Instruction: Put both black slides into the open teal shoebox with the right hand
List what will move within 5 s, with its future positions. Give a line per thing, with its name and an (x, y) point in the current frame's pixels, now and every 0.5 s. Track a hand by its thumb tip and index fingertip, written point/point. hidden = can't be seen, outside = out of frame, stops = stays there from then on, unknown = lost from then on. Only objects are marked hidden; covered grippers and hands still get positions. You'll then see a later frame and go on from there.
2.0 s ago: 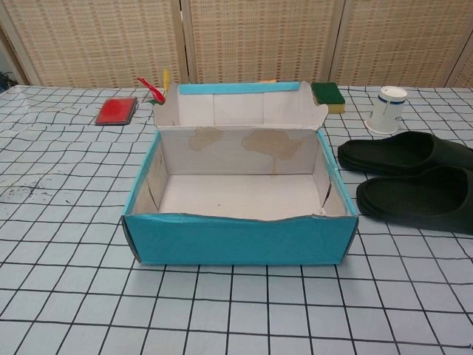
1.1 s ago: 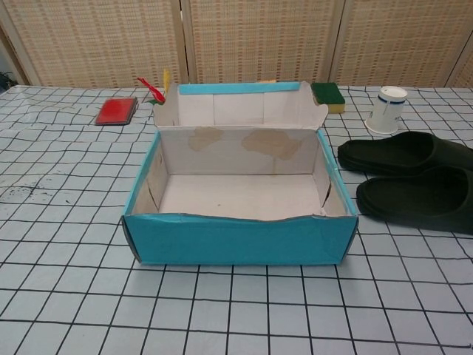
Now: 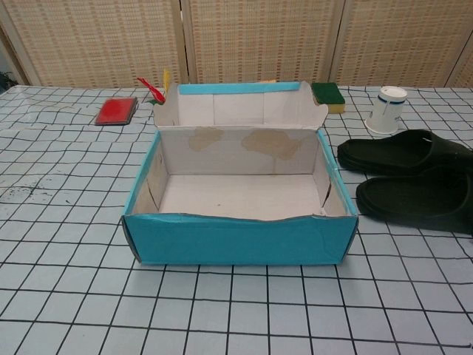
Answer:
black slide sandal: (432, 200) (436, 199) (444, 186) (447, 131) (361, 118) (264, 143) (240, 173) (252, 192) (262, 207) (256, 214) (256, 214)
teal shoebox: (240, 181) (240, 181) (240, 181) (240, 181) (240, 181) (241, 181) (245, 182) (256, 185) (265, 189) (259, 195) (259, 195)
right robot hand: (472, 220)/(446, 163) (472, 224)/(447, 167) (472, 226)/(452, 167) outside (416, 160)/(360, 82) (308, 183)/(265, 106) (265, 206)/(237, 138) (274, 222)/(246, 160) (289, 231)/(255, 176) (289, 212)/(252, 145) (338, 172)/(303, 100)

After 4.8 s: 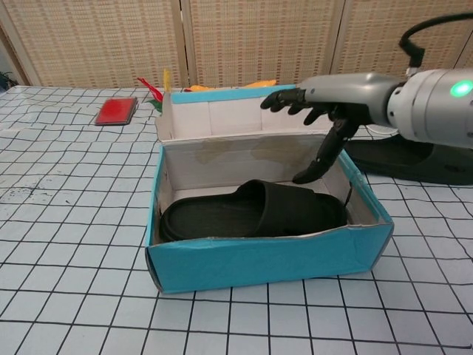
black slide sandal: (414, 158) (414, 158) (414, 158) (414, 158) (414, 158) (414, 158) (419, 146) (404, 91) (344, 53) (265, 89) (222, 125)
right robot hand: (293, 180)/(261, 107) (404, 160)/(367, 90) (415, 165)/(392, 100) (417, 172)/(402, 114) (412, 177)/(396, 124) (413, 181)/(397, 129) (417, 168)/(404, 121) (407, 122)/(397, 57) (356, 98)/(333, 10) (280, 131)/(261, 51) (236, 162)/(220, 92)

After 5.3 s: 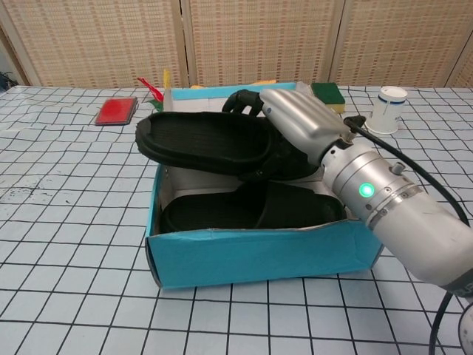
black slide sandal: (256, 213) (258, 213) (278, 214) (286, 215) (283, 216) (285, 214) (285, 214) (285, 214) (285, 214) (285, 214) (278, 205)
black slide sandal: (228, 144) (241, 159) (262, 176) (272, 178) (269, 169) (272, 166) (275, 166) (276, 166) (276, 166) (276, 168) (270, 165)
teal shoebox: (259, 191) (261, 185) (277, 189) (282, 190) (273, 190) (274, 188) (274, 187) (274, 187) (274, 187) (274, 187) (270, 179)
right robot hand: (239, 177)/(222, 113) (250, 188)/(235, 130) (269, 201)/(251, 153) (282, 203)/(257, 154) (283, 197)/(251, 138) (285, 195)/(251, 122) (282, 186)/(252, 107) (281, 160)/(259, 90) (322, 136)/(343, 135) (292, 150)/(312, 151) (281, 150)/(299, 153)

